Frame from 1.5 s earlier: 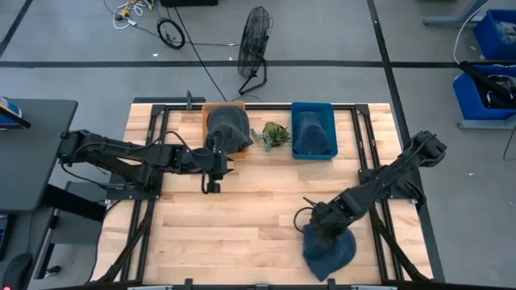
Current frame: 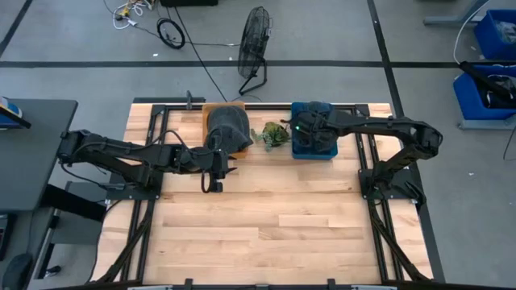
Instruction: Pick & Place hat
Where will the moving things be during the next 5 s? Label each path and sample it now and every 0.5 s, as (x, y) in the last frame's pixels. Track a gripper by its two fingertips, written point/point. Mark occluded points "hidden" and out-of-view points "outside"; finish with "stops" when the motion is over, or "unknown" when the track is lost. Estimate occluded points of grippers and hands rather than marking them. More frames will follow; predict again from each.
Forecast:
robot's left gripper: (236, 159)/(236, 167) (236, 159)/(236, 167) (236, 158)/(236, 166) (210, 138)/(213, 146) (176, 128)/(181, 134) (182, 137)/(185, 143) (193, 143)/(196, 150) stops
robot's right gripper: (312, 122)/(312, 122) (309, 128)/(309, 125) (317, 121)/(317, 116) (320, 142)/(320, 137) (327, 141)/(328, 137) (325, 156)/(325, 151) (323, 160)/(323, 155) (320, 162)/(321, 157) stops

